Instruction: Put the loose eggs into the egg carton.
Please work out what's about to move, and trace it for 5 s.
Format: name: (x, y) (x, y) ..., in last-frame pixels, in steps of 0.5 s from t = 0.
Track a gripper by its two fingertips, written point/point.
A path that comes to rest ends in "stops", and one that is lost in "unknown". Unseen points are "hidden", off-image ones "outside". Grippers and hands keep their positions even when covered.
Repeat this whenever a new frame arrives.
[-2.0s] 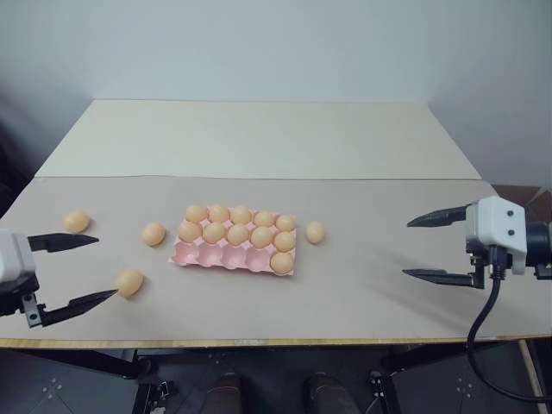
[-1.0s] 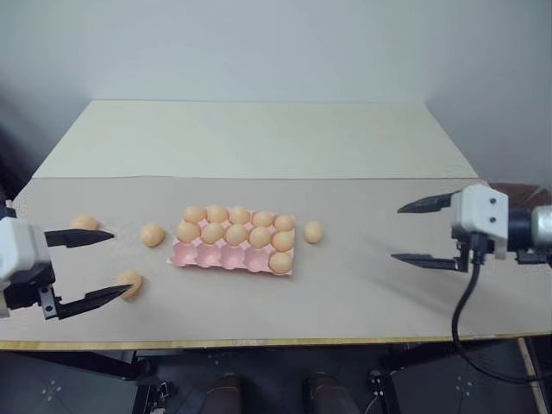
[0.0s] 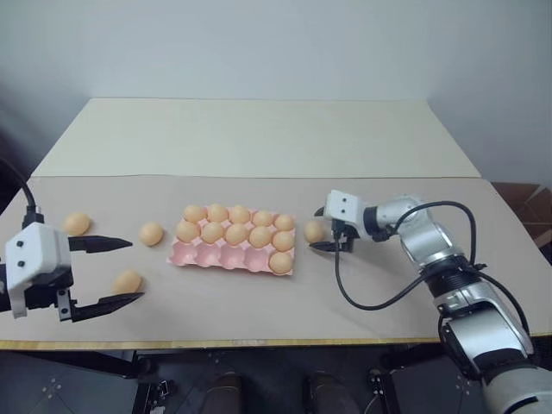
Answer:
brown egg: (315, 232) (315, 232) (288, 207) (253, 238) (254, 258) stops
brown egg: (129, 283) (126, 284) (124, 285) (124, 285) (124, 285) (126, 284) (125, 284) (127, 283) (139, 276) (168, 258) (201, 242)
left gripper: (133, 244)/(145, 293) (126, 247)/(139, 296) (107, 257)/(122, 304) (108, 256)/(122, 303) (110, 256)/(123, 303) (110, 260)/(123, 305) (111, 261)/(129, 302) (119, 262)/(144, 294) (140, 262)/(163, 290) (172, 245)/(190, 269) (210, 230)/(219, 251)
right gripper: (314, 215)/(309, 245) (310, 219)/(307, 241) (283, 192)/(279, 222) (248, 223)/(246, 253) (247, 223)/(245, 264) (288, 217)/(288, 264) (315, 251)/(324, 300) (313, 245)/(317, 293) (314, 240)/(315, 288) (315, 234)/(313, 281) (318, 225)/(312, 273)

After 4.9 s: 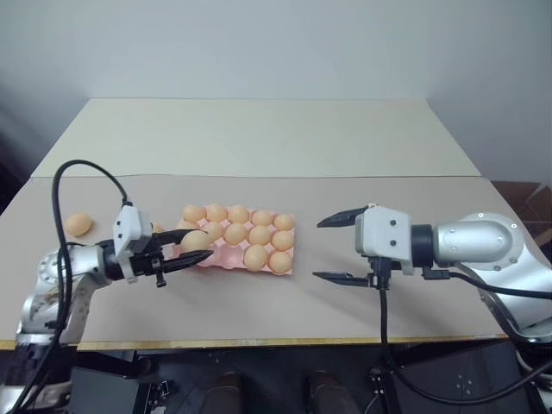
brown egg: (195, 243) (226, 239) (228, 255) stops
brown egg: (152, 233) hidden hidden (152, 233) (152, 233) (152, 233) (152, 233) (153, 231) (148, 225) (182, 233) (202, 249)
left gripper: (203, 230)/(214, 251) (237, 227)/(241, 249) (215, 215)/(221, 248) (132, 238)/(147, 271) (106, 238)/(131, 271) (106, 225)/(138, 253) (134, 223)/(161, 243) (154, 215)/(177, 231) (158, 210)/(173, 223) (201, 218)/(209, 233) (217, 215)/(227, 241)
right gripper: (317, 225)/(312, 273) (323, 224)/(313, 271) (323, 224)/(313, 271) (315, 224)/(310, 274) (313, 226)/(310, 275) (313, 228)/(310, 276) (318, 229)/(312, 276) (323, 227)/(316, 274) (324, 227)/(316, 274) (324, 221)/(314, 269) (328, 220)/(314, 267)

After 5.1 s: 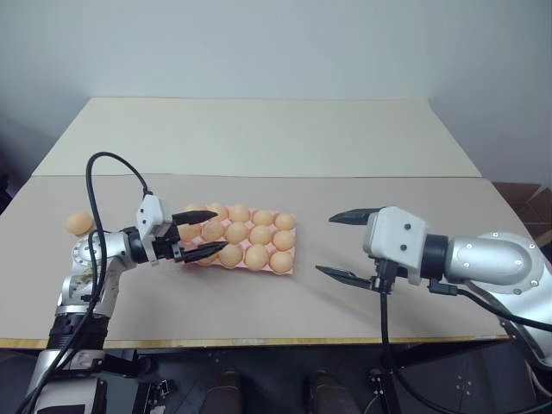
brown egg: (79, 223) (77, 224) hidden hidden (83, 223) (83, 223) (83, 223) (83, 223) (99, 224) (125, 227) (151, 230)
left gripper: (218, 214)/(229, 242) (177, 223)/(189, 254) (121, 223)/(147, 250) (72, 219)/(112, 240) (22, 214)/(78, 229) (12, 197)/(87, 208) (6, 199)/(96, 206) (18, 206)/(102, 212) (52, 213)/(118, 221) (98, 218)/(140, 228) (145, 223)/(163, 235)
right gripper: (329, 220)/(315, 267) (329, 223)/(317, 271) (323, 225)/(315, 274) (315, 226)/(310, 275) (308, 228)/(305, 276) (311, 229)/(306, 276) (315, 230)/(310, 277) (318, 231)/(313, 278) (321, 230)/(315, 276) stops

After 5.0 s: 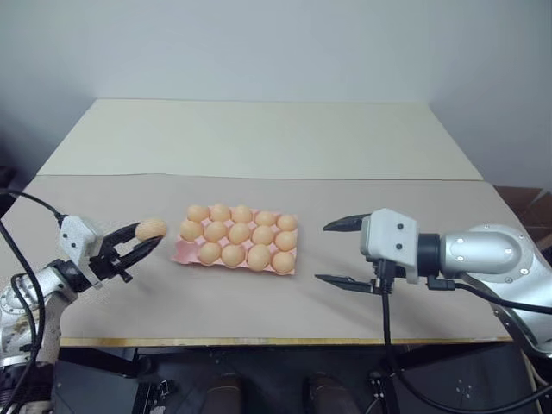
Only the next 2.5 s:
brown egg: (151, 230) (179, 228) (178, 235) (175, 243) (181, 247) (185, 250)
left gripper: (145, 223)/(163, 235) (173, 218)/(190, 234) (174, 225)/(189, 243) (165, 229)/(178, 252) (151, 230)/(166, 260) (143, 229)/(159, 267)
right gripper: (323, 229)/(314, 275) (323, 229)/(313, 276) (323, 231)/(313, 277) (326, 230)/(317, 277) (333, 230)/(326, 277) (342, 232)/(337, 279)

